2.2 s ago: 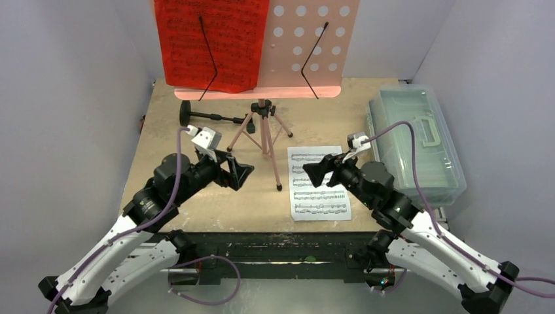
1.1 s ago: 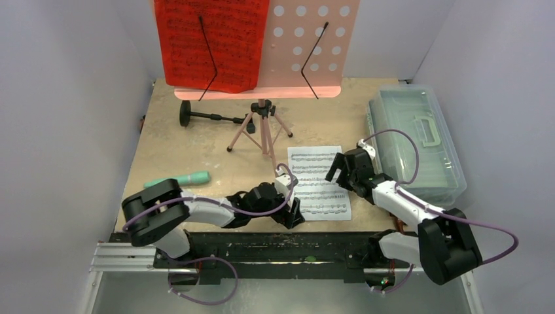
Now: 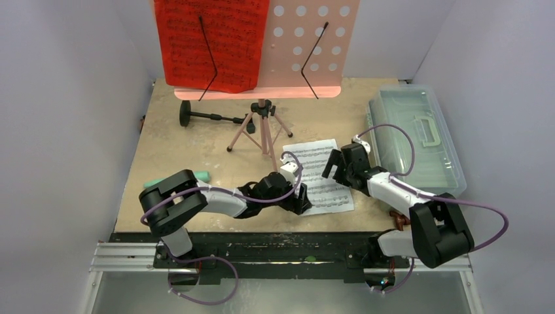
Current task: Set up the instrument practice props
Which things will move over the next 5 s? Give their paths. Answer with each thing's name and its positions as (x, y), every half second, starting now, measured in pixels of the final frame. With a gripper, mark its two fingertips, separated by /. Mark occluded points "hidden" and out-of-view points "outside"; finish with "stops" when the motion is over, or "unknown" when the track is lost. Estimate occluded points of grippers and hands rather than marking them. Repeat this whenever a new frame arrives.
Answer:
white sheet music: (317, 177) (315, 179) (314, 178) (315, 178) (320, 178) (322, 171) (318, 160) (328, 161) (339, 171) (332, 181) (310, 160)
robot's left gripper: (296, 196)/(311, 205) (303, 194)/(318, 200) (288, 192)/(307, 192) (294, 192)/(306, 191) (302, 187)/(304, 187) (305, 180)/(306, 180) (288, 167)/(289, 169) (283, 174)/(284, 178) (276, 157)/(289, 179) (290, 161)/(291, 184) (281, 148)/(281, 149)
robot's right gripper: (323, 173)/(345, 181) (321, 176)/(342, 185) (320, 177)/(340, 185) (320, 177)/(340, 186) (323, 176)/(343, 184) (336, 166)/(354, 173) (335, 169)/(344, 169) (337, 172)/(337, 170) (345, 187)/(345, 187) (350, 207)/(350, 207) (339, 179)/(339, 175)

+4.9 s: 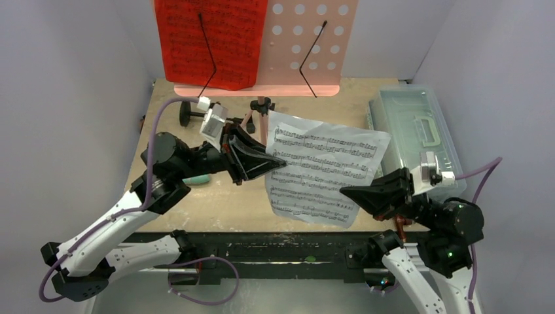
white sheet music: (323, 168) (259, 126) (255, 97) (256, 73) (263, 58) (273, 48) (285, 42) (300, 39) (297, 42) stops
robot's left gripper: (285, 157)/(286, 160) (234, 123)/(235, 124) (223, 85)/(225, 85) (231, 67)/(233, 67) (235, 45)/(237, 45) (237, 22)/(239, 23) (240, 10)/(242, 11) (271, 14)/(273, 15) (241, 14)/(272, 24) (193, 104)/(223, 121) (209, 171)/(235, 175)
robot's right gripper: (342, 185)/(342, 185) (353, 117)/(366, 108) (325, 64)/(334, 65) (321, 48)/(326, 48) (306, 45)/(308, 45) (309, 45)/(309, 45) (310, 44)/(310, 44) (309, 45)/(309, 45) (333, 57)/(344, 51) (325, 140)/(342, 123) (310, 163)/(323, 150)

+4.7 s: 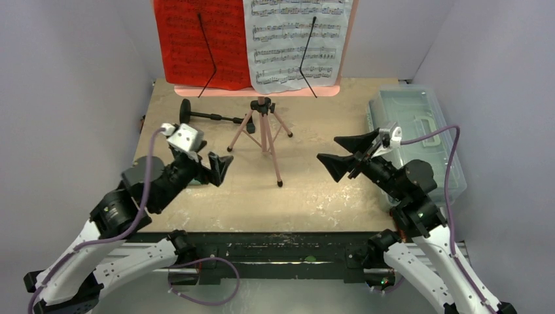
black microphone stand: (213, 116) (213, 116) (213, 116) (213, 116) (204, 114) (170, 116) (199, 149) (223, 166) (247, 178) (252, 176) (256, 174)
robot's left gripper: (208, 141)/(233, 155) (201, 177)/(229, 175) (186, 162)/(205, 144) (210, 131)/(213, 112) (201, 113)/(200, 109) (149, 104)/(148, 98) (203, 151)/(205, 145) (226, 168)/(229, 162) (251, 184)/(254, 179) (247, 189)/(259, 167) (216, 180)/(230, 157)
robot's right gripper: (318, 153)/(334, 137) (308, 165)/(321, 153) (306, 172)/(318, 160) (308, 175)/(320, 162) (315, 177)/(328, 163) (310, 173)/(323, 160) (310, 172)/(322, 161) (291, 184)/(302, 172) (271, 195)/(281, 179) (261, 198)/(271, 178) (262, 194)/(273, 173)

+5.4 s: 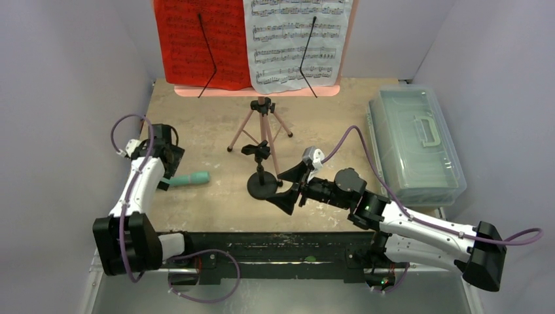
mint green toy microphone: (178, 180) (173, 171) (169, 148) (187, 106) (226, 110) (240, 125) (240, 127) (240, 124) (263, 141) (274, 173) (277, 193)
robot's left gripper: (166, 185)/(178, 161) (181, 192)/(183, 185) (152, 149)/(157, 141) (131, 95)/(141, 89) (248, 122)/(249, 132) (246, 131)/(246, 141) (249, 131)/(249, 139) (248, 130)/(246, 138) (224, 124)/(240, 148) (230, 122)/(240, 148) (293, 183)/(293, 203)
robot's right gripper: (266, 197)/(277, 176) (271, 196)/(282, 176) (268, 197)/(280, 177) (273, 188)/(285, 167) (281, 184)/(292, 159) (249, 174)/(258, 151) (242, 178)/(245, 156) (238, 170)/(239, 163) (276, 178)/(282, 167) (305, 195)/(309, 182) (313, 209)/(315, 196)

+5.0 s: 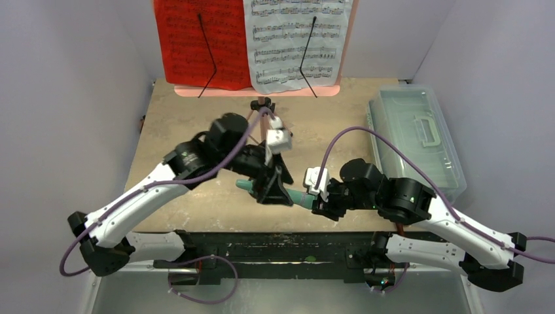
mint green toy microphone: (277, 193) (277, 195) (274, 189) (272, 183) (273, 177) (268, 172) (261, 164) (257, 161) (252, 157) (248, 157) (244, 157)
robot's left gripper: (292, 181)/(293, 201) (290, 192)/(292, 214) (291, 203)/(291, 211) (285, 178)/(287, 189) (287, 173)/(290, 184) (288, 175)/(291, 187) (271, 157)/(276, 167) (274, 148)/(279, 156) (265, 134)/(284, 156) (247, 122)/(263, 137) (254, 128)/(265, 138)
robot's right gripper: (313, 209)/(315, 195) (316, 212)/(317, 198) (309, 209)/(311, 194) (294, 199)/(303, 175) (288, 169)/(290, 160) (273, 165)/(276, 153) (287, 183)/(294, 158) (245, 191)/(251, 169) (244, 182)/(246, 173) stops

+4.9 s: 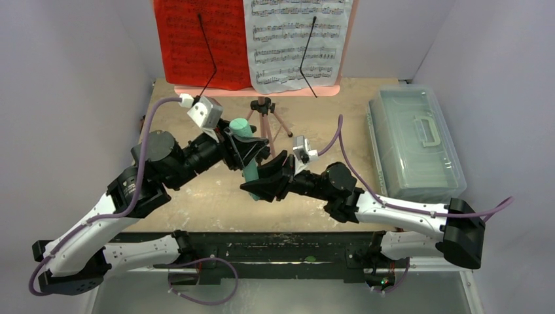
mint green toy microphone: (247, 157) (235, 158) (228, 165) (221, 172) (219, 175) (222, 169) hidden hidden (253, 149) (255, 148) (253, 142)
robot's left gripper: (256, 127)/(267, 138) (245, 132)/(256, 145) (239, 148)/(247, 165) (238, 155)/(244, 172) (238, 157)/(244, 175) (238, 155)/(245, 172) (258, 136)/(265, 152) (267, 128)/(274, 143) (260, 127)/(271, 139) (266, 125)/(277, 137) (256, 120)/(281, 145)
robot's right gripper: (241, 184)/(243, 175) (261, 175)/(270, 150) (262, 173)/(268, 144) (255, 161)/(261, 130) (255, 163)/(258, 138) (255, 155)/(256, 147) (256, 159)/(257, 149) (256, 161)/(257, 150) (257, 162)/(258, 152) (259, 165)/(261, 150) (275, 164)/(287, 137)

